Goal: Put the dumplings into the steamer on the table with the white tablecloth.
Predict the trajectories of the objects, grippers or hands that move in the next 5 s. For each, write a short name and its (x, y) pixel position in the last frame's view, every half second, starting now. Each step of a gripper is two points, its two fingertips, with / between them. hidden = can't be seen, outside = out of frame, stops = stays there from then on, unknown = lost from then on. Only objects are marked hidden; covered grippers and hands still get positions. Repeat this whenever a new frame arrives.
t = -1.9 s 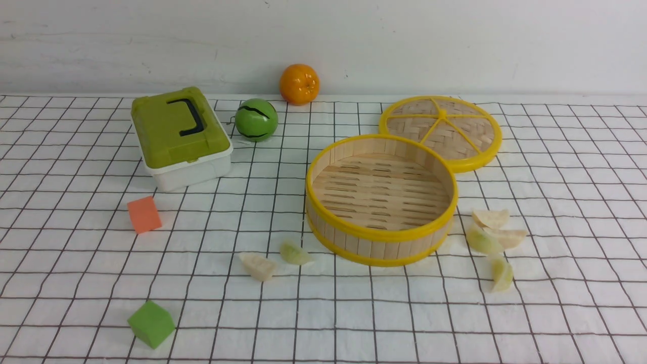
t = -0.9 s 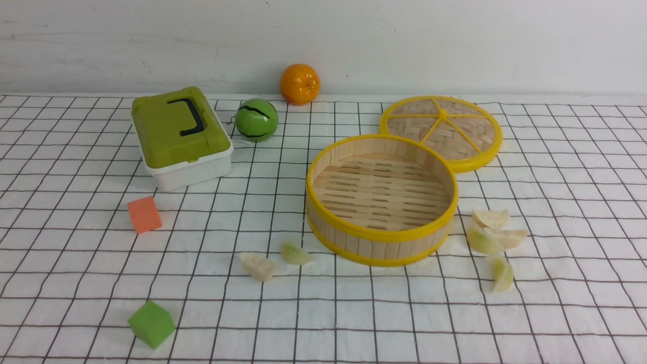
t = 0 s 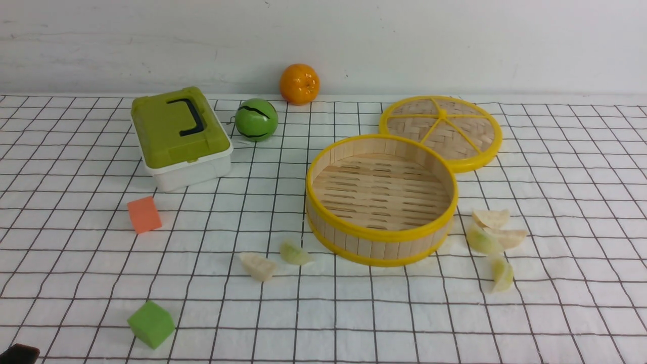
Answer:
white dumpling: (258, 266) (258, 266) (258, 266) (258, 266) (258, 266) (258, 266) (259, 265) (289, 158) (367, 180) (371, 188) (373, 177)
robot's left gripper: outside/(29, 357) outside/(28, 358) (12, 333)/(12, 333) (101, 300)/(104, 301) (231, 265)/(282, 273) (238, 260)/(281, 261) (250, 275)/(280, 276) (277, 160)/(297, 158) (363, 178)/(381, 179) (358, 183)/(382, 185) (308, 85)/(350, 91)
robot's right gripper: outside outside outside (590, 228)/(591, 228) (602, 233)/(604, 233) (601, 235)/(603, 235) (600, 232)/(603, 231) (592, 231)/(596, 230) (585, 229)/(590, 228) stops

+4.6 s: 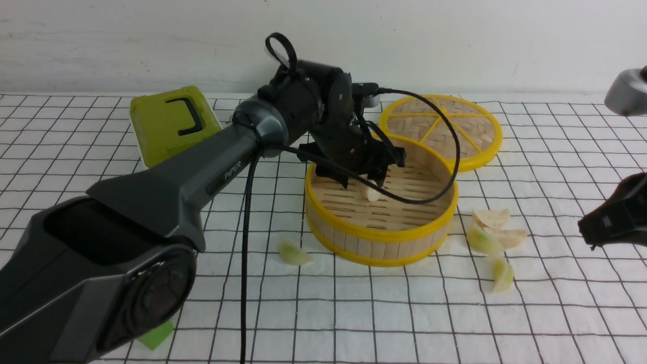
white dumpling: (372, 190) (373, 177) (373, 177) (373, 177) (373, 177) (373, 177) hidden (373, 177) stops
pale green dumpling: (294, 254) (294, 254) (294, 254) (299, 238) (315, 180) (384, 145) (404, 189) (411, 193) stops
robot's left gripper: (354, 180)/(385, 182) (275, 82)/(317, 89) (246, 241)/(285, 240) (275, 259)/(310, 251) (286, 228)/(299, 226) (391, 136)/(404, 136) (400, 188)/(412, 189) (375, 118)/(412, 123) outside (166, 163)/(166, 163) (108, 286)/(109, 286)
robot's right gripper: (584, 231)/(589, 229) (585, 228)/(590, 226) (584, 228)/(591, 226) (585, 229)/(593, 227) (584, 229)/(593, 227) (581, 228)/(590, 226) (582, 229)/(590, 227) (590, 231)/(600, 228) (557, 256)/(572, 253) (504, 283)/(537, 280) (484, 276)/(515, 272)

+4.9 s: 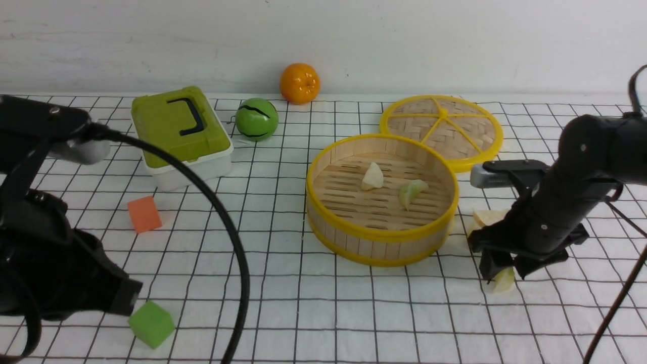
pale green dumpling: (501, 274) (526, 281) (418, 163) (384, 192) (363, 210) (359, 209) stops
white dumpling: (491, 218) (491, 218) (491, 218) (491, 218) (491, 218) (491, 218) (491, 218) (477, 201) (459, 178) (414, 187) (391, 218)
robot's left gripper: (116, 281)/(116, 281) (97, 280)/(97, 280) (92, 280)/(92, 280) (38, 279)/(38, 279) (37, 279)/(37, 280) (49, 247)/(51, 247) (93, 254)/(95, 254) (103, 261)/(106, 262) (109, 258)/(113, 259) (130, 217)/(134, 218) (125, 235)/(129, 236)
robot's right gripper: (482, 274)/(514, 271) (511, 280)/(527, 277) (417, 157)/(432, 153) (351, 204)/(363, 199) (349, 190)/(377, 180) (497, 195)/(527, 184) (476, 215)/(501, 206) (475, 219)/(496, 208) (500, 208)/(511, 202) (383, 180)/(395, 173) (378, 214)/(391, 209)

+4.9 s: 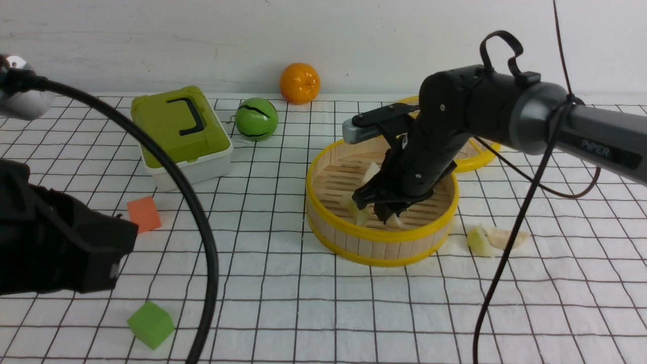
white dumpling: (508, 238) (508, 238) (508, 238) (514, 242) (509, 186) (416, 195) (402, 203) (426, 212) (417, 206) (404, 211) (404, 211)
robot's left gripper: (125, 235)/(129, 236) (125, 236)/(131, 237) (125, 236)/(132, 238) (128, 237)/(136, 240) (126, 245)/(135, 248) (125, 247)/(135, 250) (123, 252)/(134, 256) stops
robot's right gripper: (379, 215)/(391, 210) (409, 174)/(440, 159) (519, 220)/(545, 210) (493, 248)/(510, 231) (505, 209)/(517, 200) (375, 179)/(389, 171) (386, 203)/(401, 196) (414, 214)/(430, 207) (419, 173)/(454, 160) (487, 200)/(522, 196) (458, 242)/(486, 240)

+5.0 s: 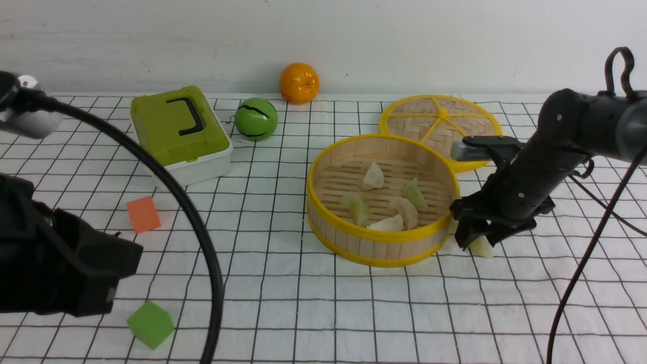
pale green dumpling: (478, 242) (495, 201) (425, 165) (400, 174) (396, 182) stops
robot's left gripper: (121, 253)/(134, 258) (121, 253)/(134, 258) (116, 264)/(131, 271) (113, 271)/(129, 278) (109, 275)/(127, 282) (19, 357)/outside outside stops
robot's right gripper: (458, 242)/(486, 240) (480, 232)/(492, 231) (399, 146)/(411, 143) (389, 178)/(401, 177) (385, 184)/(407, 182) (442, 75)/(443, 75) (497, 88)/(497, 87) (627, 52)/(629, 50) (635, 50)/(637, 48) outside outside

